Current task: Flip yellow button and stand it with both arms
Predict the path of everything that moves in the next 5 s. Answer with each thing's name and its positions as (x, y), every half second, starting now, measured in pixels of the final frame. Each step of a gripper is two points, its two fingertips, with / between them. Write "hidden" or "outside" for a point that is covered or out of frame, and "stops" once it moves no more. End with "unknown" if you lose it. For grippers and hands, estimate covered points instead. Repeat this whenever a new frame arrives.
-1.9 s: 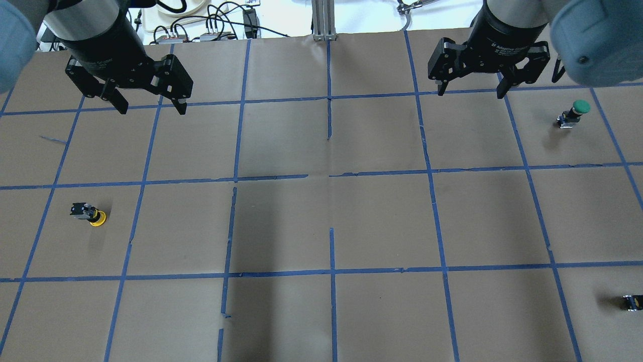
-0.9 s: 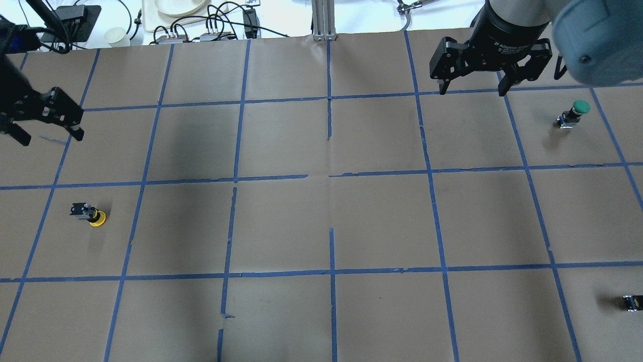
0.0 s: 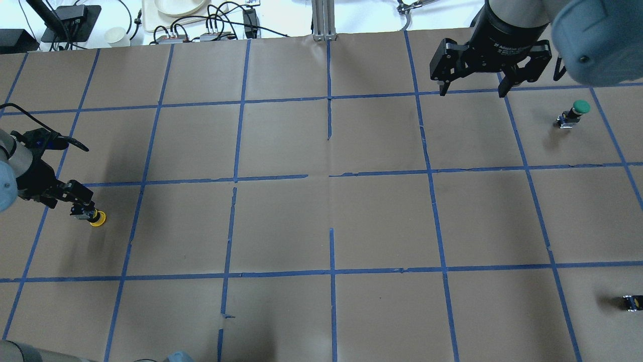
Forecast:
yellow push button: (88, 214) (88, 214) (88, 214) (88, 214) (90, 213) (105, 202) (154, 169) (227, 131) (293, 97) (337, 58) (370, 40)
robot's left gripper: (56, 204)/(90, 206) (64, 207)/(97, 209) (66, 209)/(99, 211) (72, 211)/(96, 212) (74, 208)/(89, 209) (87, 200)/(102, 200) (135, 167)/(149, 166) (212, 125)/(227, 121) (284, 102)/(296, 89) (318, 62)/(326, 38) (357, 51)/(363, 21)
robot's right gripper: (444, 91)/(498, 94) (443, 92)/(497, 94) (442, 92)/(496, 94) (442, 93)/(496, 94) (442, 93)/(496, 93) (442, 93)/(496, 94) (449, 93)/(502, 91) (494, 76)/(545, 82) (556, 55)/(592, 80) (552, 18)/(562, 71) (517, 0)/(516, 66)

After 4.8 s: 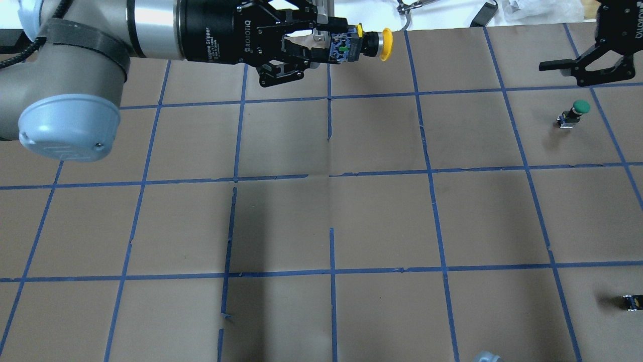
yellow push button: (360, 45) (385, 32) (396, 26) (398, 24) stops
robot's left gripper: (344, 55)/(350, 28) (367, 45)/(373, 15) (375, 41)/(381, 9) (377, 40)/(383, 6) (377, 39)/(383, 6) (376, 36)/(382, 2) (376, 36)/(382, 3) (376, 35)/(382, 2) (376, 35)/(382, 2) (376, 34)/(382, 1) (368, 40)/outside
robot's right gripper: outside/(537, 64) outside/(488, 65) (458, 1)/(459, 81) (431, 5)/(435, 93) outside/(432, 78) outside/(431, 71) outside/(429, 61) outside/(424, 56) outside/(421, 55) (410, 3)/(411, 42) (410, 4)/(411, 43)

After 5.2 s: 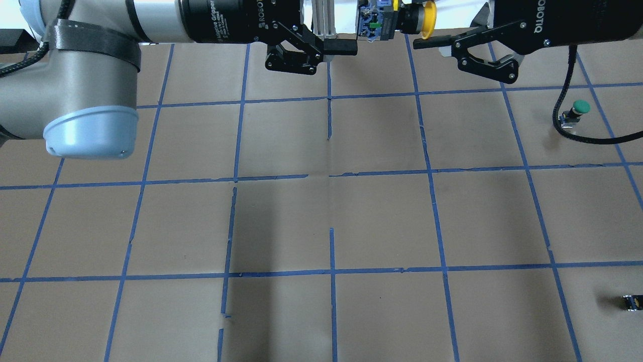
yellow push button: (396, 19) (425, 85) (483, 160) (542, 185) (590, 188) (599, 193) (601, 197) (606, 201) stops
robot's left gripper: (359, 45)/outside (317, 40)/outside (282, 75)/(302, 26) (238, 99)/(268, 63) (196, 120)/(234, 95) (166, 127)/(212, 111) (145, 134)/(196, 123) (134, 139)/(187, 132) (131, 137)/(185, 131) (128, 136)/(183, 129) (126, 136)/(182, 129)
robot's right gripper: (410, 4)/(411, 43) (425, 70)/(436, 98) (486, 148)/(507, 162) (539, 176)/(560, 182) (585, 179)/(606, 182) (598, 184)/(620, 187) (600, 188)/(621, 191) (603, 190)/(625, 194) (604, 191)/(626, 194) (597, 186)/(637, 192) (599, 165)/outside

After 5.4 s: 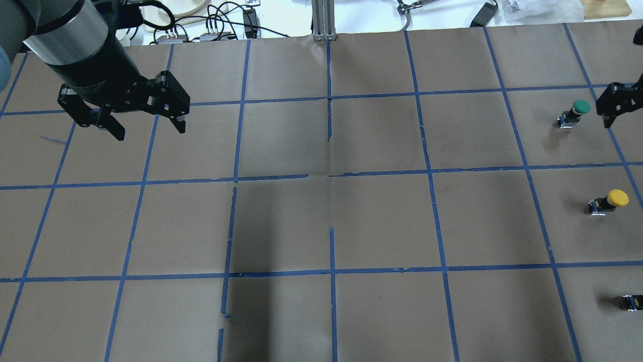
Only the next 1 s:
robot's right gripper: (608, 124)/outside (549, 89)/(608, 86) (471, 93)/(526, 95)

